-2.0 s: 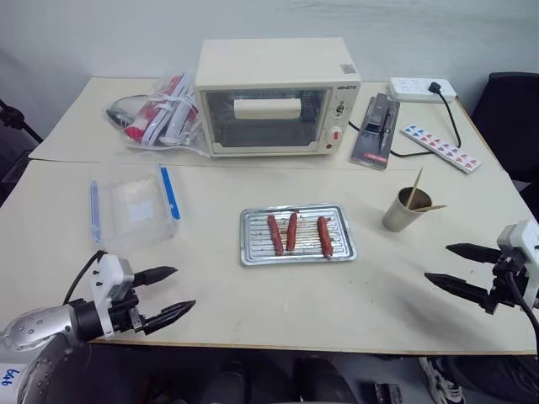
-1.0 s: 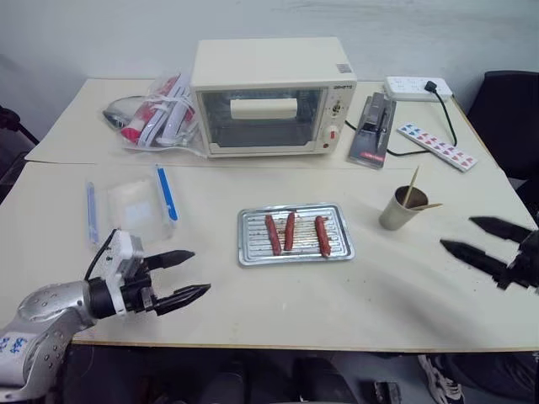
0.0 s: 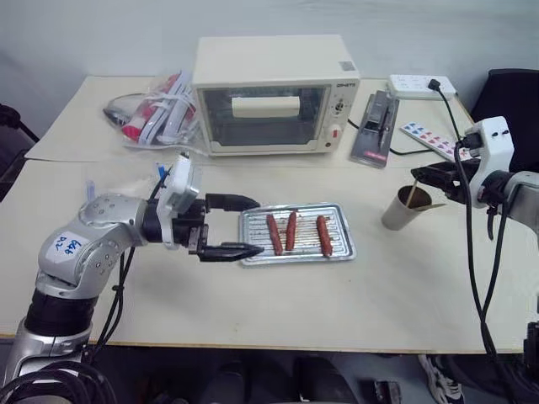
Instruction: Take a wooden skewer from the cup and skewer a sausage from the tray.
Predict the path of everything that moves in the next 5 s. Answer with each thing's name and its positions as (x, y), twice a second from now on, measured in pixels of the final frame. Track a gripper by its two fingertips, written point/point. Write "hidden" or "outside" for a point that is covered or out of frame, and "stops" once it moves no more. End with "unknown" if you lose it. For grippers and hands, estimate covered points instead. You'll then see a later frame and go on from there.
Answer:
wooden skewer: (409, 198) (409, 200) (382, 184) (346, 162) (318, 157) (302, 167) (298, 172) (294, 167) (290, 166) (268, 175) (236, 190)
red sausage: (324, 237) (324, 237) (324, 237) (324, 237) (317, 233) (308, 232) (308, 232) (308, 232) (312, 232) (316, 233) (318, 234)
left gripper: (260, 205)/(264, 249) (259, 191)/(267, 233) (262, 180)/(275, 220) (266, 166)/(284, 204) (267, 161)/(288, 195) (279, 168)/(287, 181) (286, 168)/(294, 180) (290, 166)/(295, 172) (288, 165)/(293, 170) (262, 176)/(267, 181) (230, 189)/(234, 195)
right gripper: (424, 167)/(410, 171) (414, 173)/(408, 176) (389, 152)/(385, 154) (359, 127)/(356, 129) (344, 121)/(341, 125) (322, 138)/(319, 141) (319, 143)/(317, 146) (315, 139)/(313, 143) (324, 135)/(320, 138) (337, 169)/(329, 177) (329, 216)/(321, 231)

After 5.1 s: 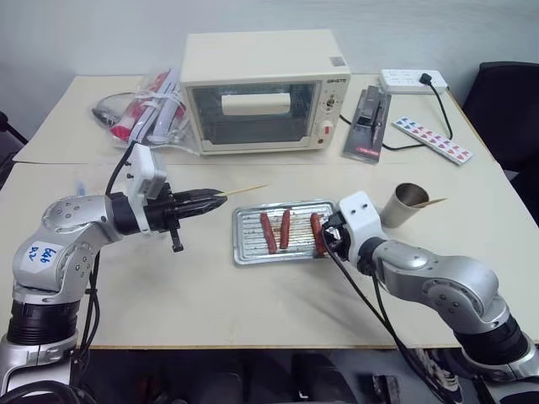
right gripper: (328, 226)/(319, 242) (323, 228)/(314, 244) (327, 228)/(318, 242) (324, 226)/(315, 241) (324, 227)/(312, 241) (325, 227)/(316, 241) (328, 228)/(321, 241) (326, 230)/(320, 240) (325, 231)/(320, 239) (327, 234)/(321, 242) (329, 238)/(323, 245)

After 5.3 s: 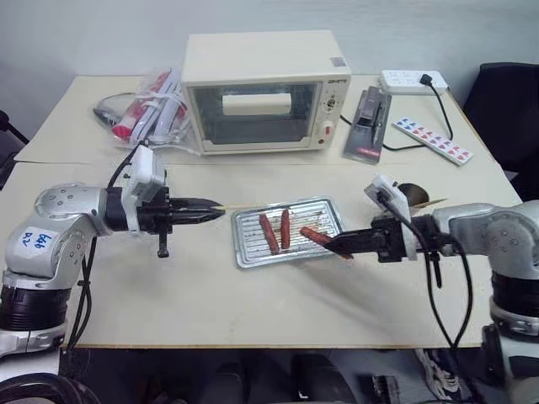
wooden skewer: (224, 207) (242, 241) (248, 246) (248, 256) (248, 254) (246, 251) (247, 250) (251, 252) (259, 255) (266, 256) (271, 258)
red sausage: (327, 243) (340, 267) (341, 281) (339, 280) (339, 282) (337, 282) (336, 283) (335, 280) (331, 277) (327, 275) (323, 274)
left gripper: (223, 205)/(226, 212) (239, 237)/(238, 245) (243, 242)/(242, 250) (245, 251)/(243, 259) (244, 249)/(241, 257) (243, 247)/(240, 255) (243, 245)/(241, 254) (247, 247)/(245, 255) (255, 250)/(254, 258) (263, 252)/(262, 261) (269, 254)/(268, 263)
right gripper: (330, 240)/(323, 247) (345, 260)/(340, 272) (345, 272)/(340, 286) (344, 271)/(339, 285) (343, 272)/(338, 287) (341, 273)/(337, 288) (341, 273)/(336, 289) (340, 271)/(335, 286) (336, 268)/(331, 284) (330, 265)/(326, 286) (326, 262)/(323, 287)

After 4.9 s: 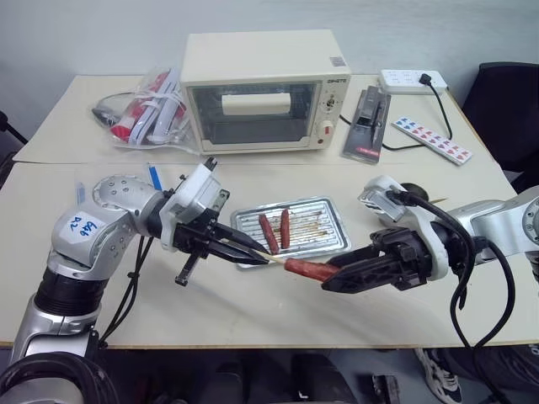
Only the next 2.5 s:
wooden skewer: (271, 258) (217, 234) (149, 205) (111, 192) (124, 207) (147, 210)
red sausage: (324, 274) (254, 231) (168, 178) (122, 170) (123, 190) (144, 194)
left gripper: (269, 253)/(269, 263) (214, 234)/(217, 239) (146, 208)/(152, 209) (109, 195)/(116, 195) (97, 201)/(118, 198) (59, 197)/(85, 197)
right gripper: (326, 263)/(321, 287) (320, 224)/(312, 252) (313, 178)/(299, 209) (308, 173)/(290, 210) (309, 175)/(289, 212) (307, 169)/(291, 206)

